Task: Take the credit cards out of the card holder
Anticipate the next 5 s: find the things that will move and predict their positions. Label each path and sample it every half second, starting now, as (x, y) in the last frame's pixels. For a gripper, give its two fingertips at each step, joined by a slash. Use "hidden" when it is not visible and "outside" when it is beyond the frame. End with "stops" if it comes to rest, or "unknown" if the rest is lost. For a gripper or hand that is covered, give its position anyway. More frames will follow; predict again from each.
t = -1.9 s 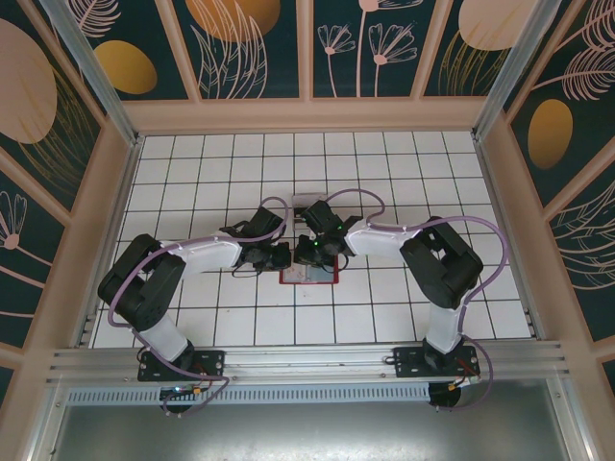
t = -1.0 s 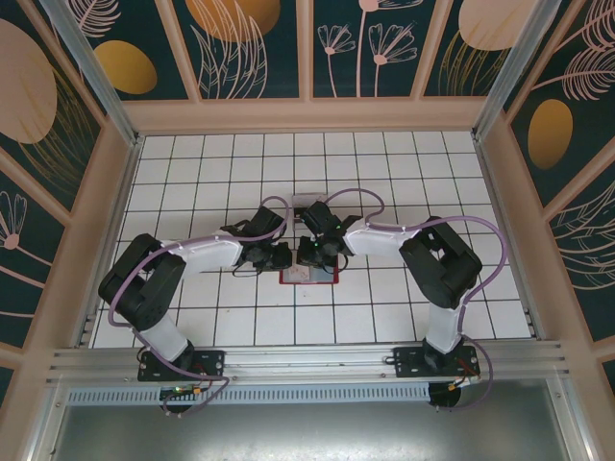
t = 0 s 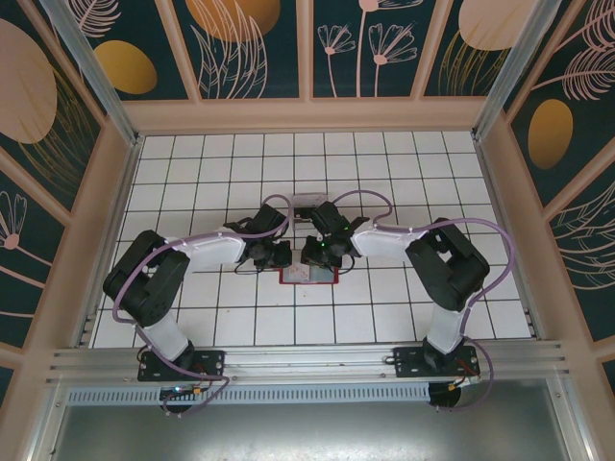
first white patterned credit card: (299, 266) (298, 266) (298, 266) (301, 265) (309, 263) (318, 258) (325, 244) (323, 228) (320, 212) (317, 199) (314, 200)
robot's left gripper: (285, 262)/(288, 262) (285, 262)/(288, 262) (285, 262)/(288, 262) (284, 262)/(288, 261) (284, 262)/(288, 262) (285, 262)/(288, 262) (283, 262)/(288, 261) (282, 256)/(288, 255) (275, 262)/(281, 262) (272, 264)/(278, 263) (270, 264)/(276, 263)
robot's right gripper: (306, 261)/(311, 262) (304, 262)/(309, 264) (306, 262)/(308, 263) (309, 261)/(309, 261) (318, 259)/(318, 259) (325, 255)/(326, 255) (328, 239)/(328, 239) (329, 228)/(330, 228) (326, 209)/(326, 209) (316, 190)/(316, 190) (313, 195)/(313, 194)

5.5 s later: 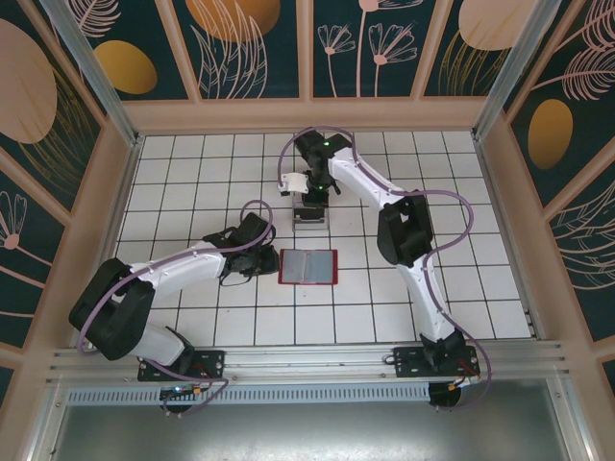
robot's left gripper: (269, 265)/(275, 265) (269, 265)/(275, 264) (269, 266)/(274, 265) (269, 266)/(274, 265) (271, 264)/(276, 264) (264, 253)/(269, 252) (250, 245)/(255, 244) stops
robot's right gripper: (309, 204)/(309, 204) (308, 204)/(308, 200) (303, 193)/(304, 187) (303, 191)/(305, 187) (304, 205)/(305, 205) (297, 239)/(297, 239) (283, 260)/(288, 260) (280, 264)/(287, 264) (287, 265)/(295, 266) (298, 264)/(310, 264) (305, 262)/(321, 261)

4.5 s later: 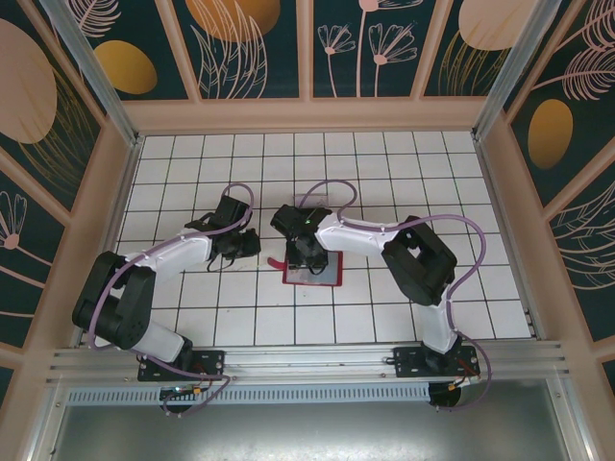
robot's left gripper: (251, 248)/(256, 247) (252, 248)/(257, 248) (254, 249)/(259, 248) (266, 246)/(271, 246) (285, 254)/(289, 254) (289, 263)/(292, 263) stops
robot's right gripper: (298, 265)/(310, 264) (305, 262)/(321, 261) (316, 268)/(332, 266) (325, 267)/(342, 266) (320, 259)/(332, 260) (305, 259)/(311, 260) (307, 263)/(313, 264) stops

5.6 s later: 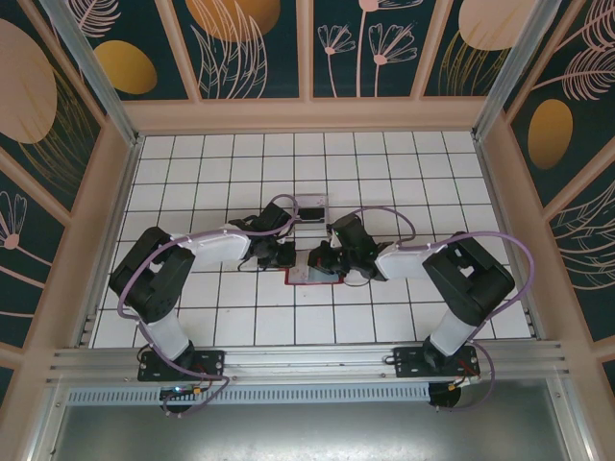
robot's right gripper: (308, 262)/(309, 262) (315, 263)/(315, 263) (314, 265)/(314, 265) (311, 265)/(311, 265) (312, 265)/(312, 265) (313, 265)/(314, 265) (316, 265)/(316, 265) stops

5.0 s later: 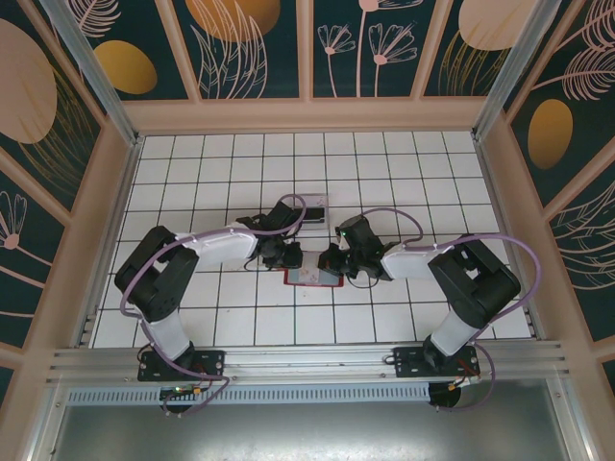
second white patterned credit card: (309, 268) (306, 268) (306, 268) (306, 268) (309, 268) (316, 268) (318, 249) (318, 226) (318, 203) stops
robot's left gripper: (292, 263)/(298, 263) (297, 257)/(303, 257) (296, 265)/(302, 264) (294, 264)/(301, 264) (295, 264)/(302, 263) (294, 263)/(301, 263) (293, 262)/(300, 262) (282, 249)/(290, 249) (270, 257)/(279, 257) (262, 260)/(270, 259) (260, 259)/(269, 259)
robot's right gripper: (319, 265)/(320, 265) (315, 266)/(315, 266) (315, 266)/(315, 266) (315, 266)/(316, 266) (318, 265)/(318, 265) (326, 265)/(326, 265) (337, 258)/(337, 258) (336, 233)/(336, 233) (325, 198)/(325, 198) (314, 192)/(314, 191) (314, 202)/(314, 202)

